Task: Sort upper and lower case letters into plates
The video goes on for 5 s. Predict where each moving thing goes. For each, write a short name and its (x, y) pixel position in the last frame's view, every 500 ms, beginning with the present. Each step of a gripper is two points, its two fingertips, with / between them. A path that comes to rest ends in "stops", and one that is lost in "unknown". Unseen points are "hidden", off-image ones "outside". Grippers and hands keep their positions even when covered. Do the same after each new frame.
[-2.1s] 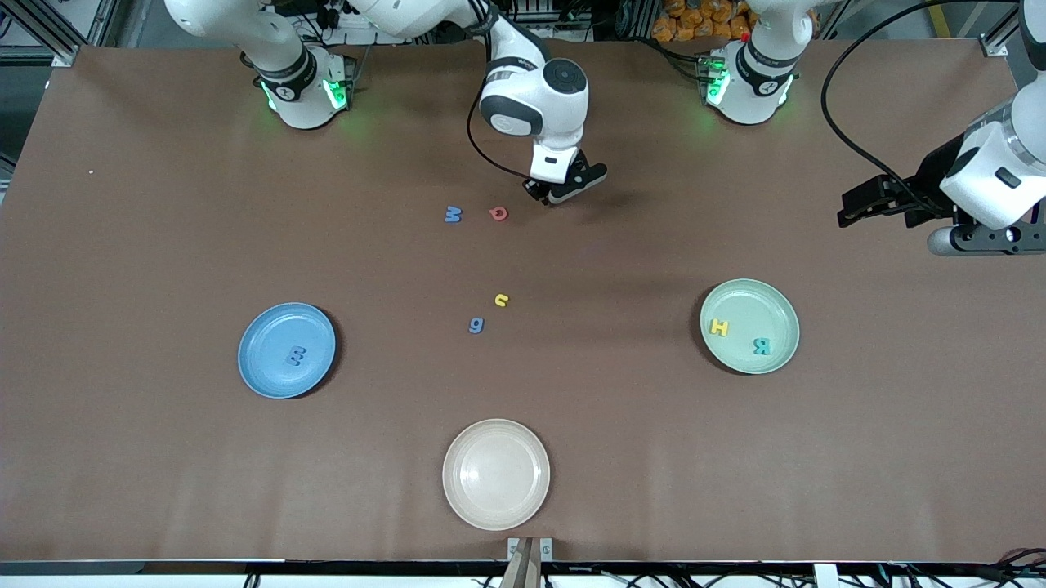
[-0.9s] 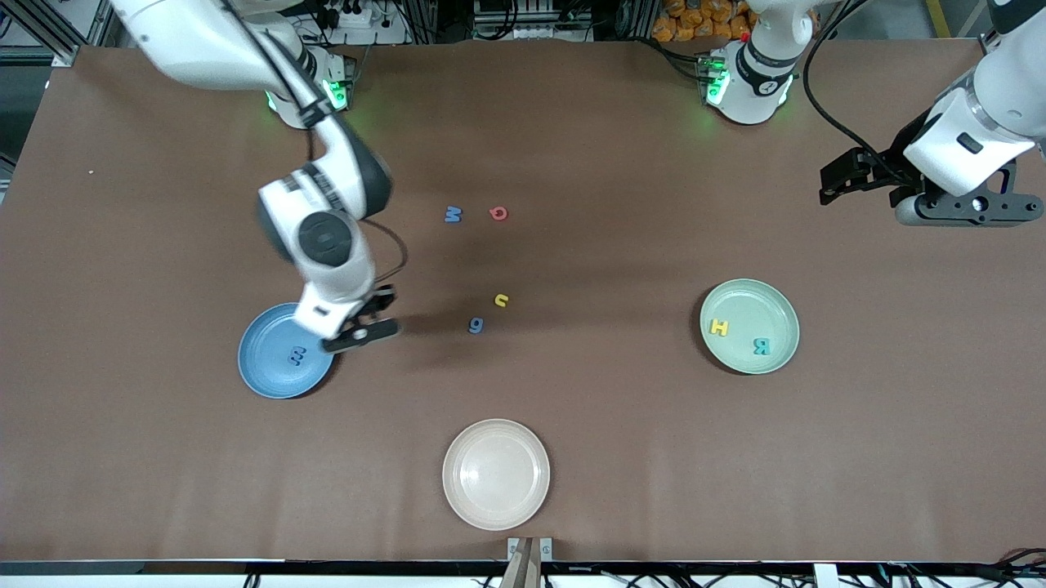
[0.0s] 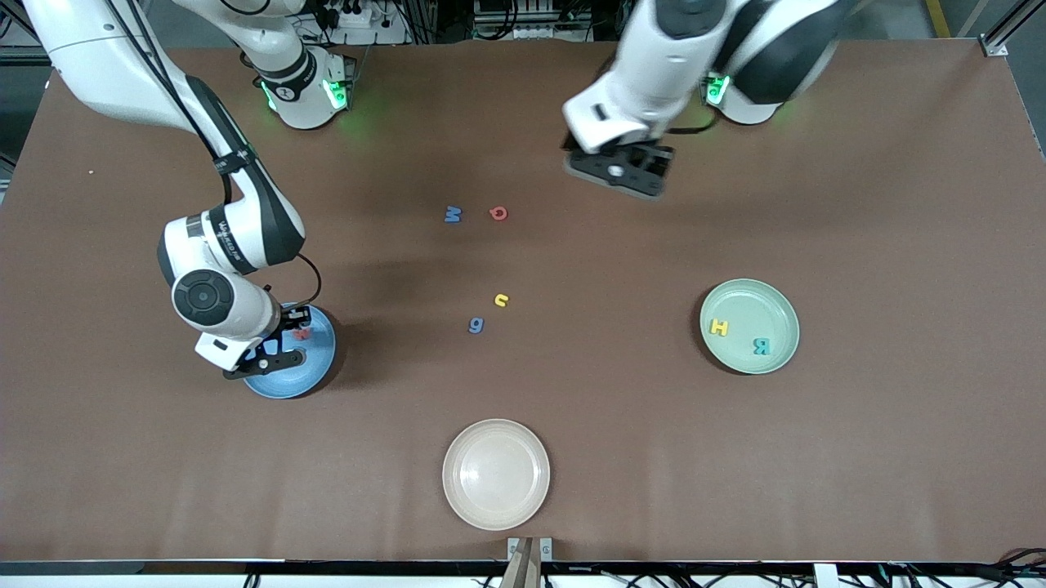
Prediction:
robot's left gripper: (579, 164)/(632, 182) (521, 169)/(562, 190) (492, 176)/(519, 204) (492, 178)/(506, 211) (494, 195)/(502, 225) (496, 198)/(503, 225) (496, 201)/(503, 228) (494, 209)/(498, 223) (504, 237)/(510, 249) (573, 279)/(587, 290) (704, 323)/(722, 329)
robot's right gripper: (270, 331)/(295, 326) (255, 338)/(302, 328) (254, 338)/(301, 327) (251, 341)/(298, 330) (251, 343)/(296, 334) (253, 344)/(298, 335) (254, 344)/(299, 335) (254, 344)/(299, 335) (266, 342)/(311, 332) (321, 330)/(366, 324) (401, 303)/(446, 309)

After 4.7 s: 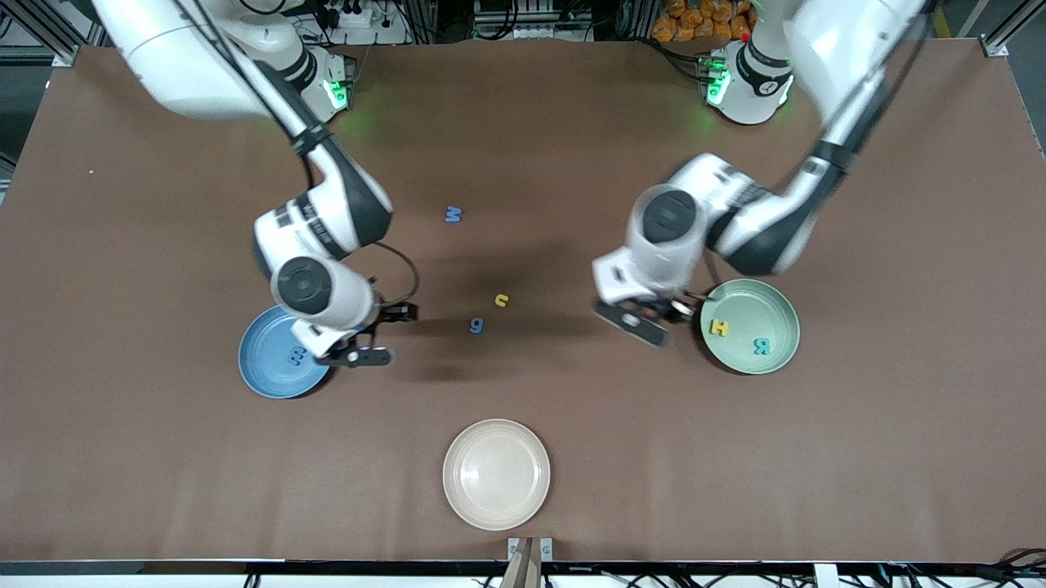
robot's left gripper: (641, 309)/(658, 317) (732, 326)/(750, 331) (733, 326)/(770, 334) (768, 316)/(827, 324) (801, 291)/(867, 295) (812, 266)/(880, 270) (795, 242)/(863, 247) (806, 238)/(874, 242) (841, 232)/(908, 231) (846, 220)/(912, 218) (842, 219)/(908, 217)
robot's right gripper: (360, 317)/(406, 316) (437, 297)/(480, 309) (475, 292)/(514, 308) (477, 293)/(514, 310) stops

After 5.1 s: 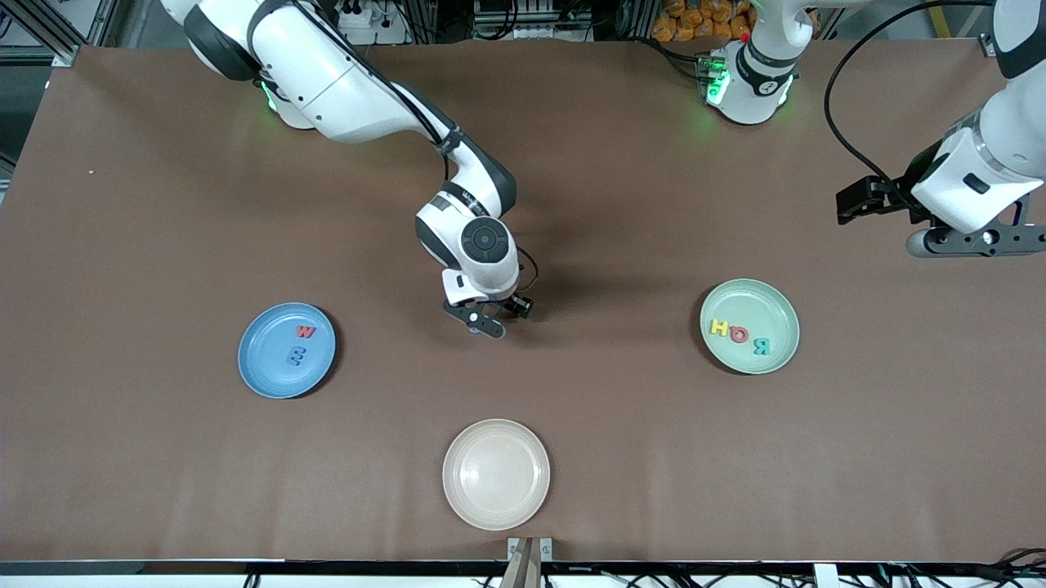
robot's left gripper: (842, 219)/(908, 217) (837, 218)/(904, 217) (812, 213)/(878, 215) (747, 200)/(812, 209) (621, 191)/(681, 198) (507, 189)/(559, 198) (457, 191)/(504, 199) (440, 208)/(484, 211) (431, 207)/(472, 211) stops
robot's right gripper: (486, 297)/(515, 312) (498, 301)/(509, 306) (493, 305)/(504, 310) (453, 313)/(465, 317) (376, 324)/(389, 324) (305, 340)/(318, 336) (281, 344)/(306, 335) (276, 345)/(316, 331) (259, 347)/(300, 335) (251, 354)/(292, 342) (253, 354)/(294, 342)

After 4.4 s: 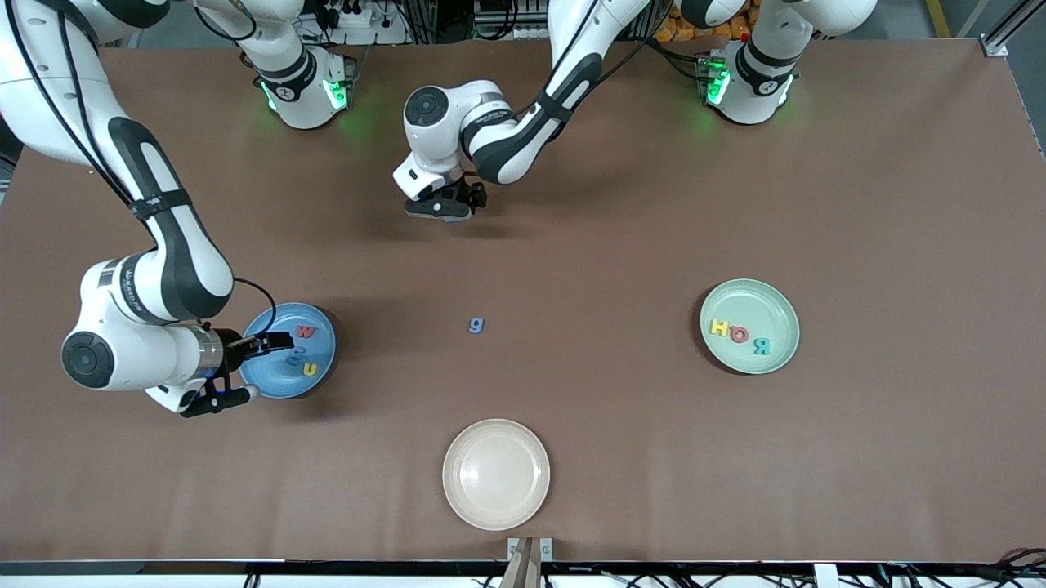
robot's left gripper: (431, 205)/(470, 208) (434, 207)/(470, 210) (438, 209)/(468, 212) (443, 213)/(463, 215) (451, 225)/(465, 225) (539, 291)/(558, 292) (694, 346)/(713, 348) (742, 343)/(759, 345) (736, 334)/(774, 339) (811, 306)/(871, 312) (858, 224)/(926, 231)
robot's right gripper: (249, 354)/(289, 343) (253, 354)/(294, 342) (254, 354)/(294, 342) (254, 354)/(295, 342) (264, 354)/(305, 342) (316, 342)/(360, 337) (388, 323)/(433, 325) (439, 312)/(482, 318) (447, 318)/(489, 326) (455, 321)/(495, 330) (456, 323)/(496, 332)

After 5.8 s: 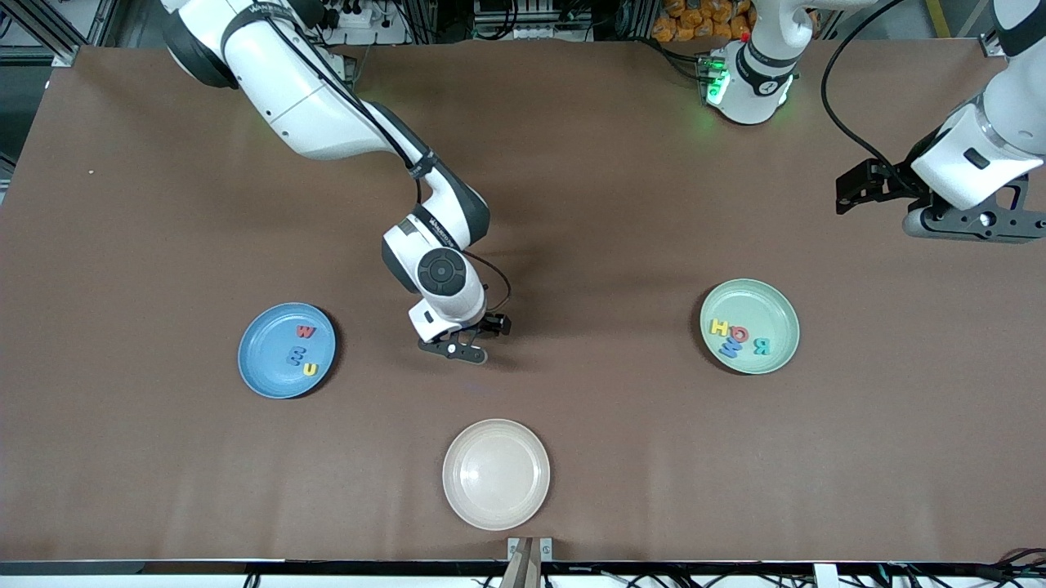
robot's left gripper: (840, 209)/(906, 214) (845, 200)/(913, 204) (857, 174)/(927, 178) (874, 177)/(943, 178) (873, 177)/(942, 175) (876, 176)/(946, 173) (882, 175)/(953, 172) stops
robot's right gripper: (455, 322)/(495, 331) (468, 330)/(485, 333) (470, 331)/(481, 333) (445, 340)/(457, 342) (381, 344)/(393, 343) (321, 357)/(332, 352) (299, 362)/(326, 348) (296, 360)/(337, 345) (302, 339)/(346, 328) (289, 315)/(336, 304) (275, 312)/(324, 303)

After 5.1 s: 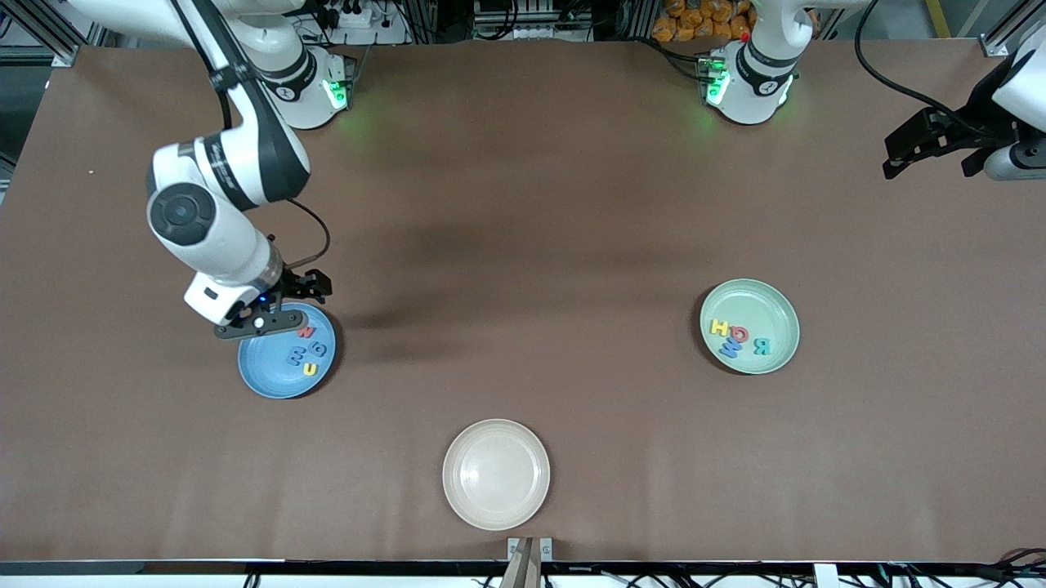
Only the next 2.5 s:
robot's right gripper: (270, 309)/(320, 300) (191, 291)/(245, 276) (107, 281)/(172, 267) (71, 233)/(141, 222) stops

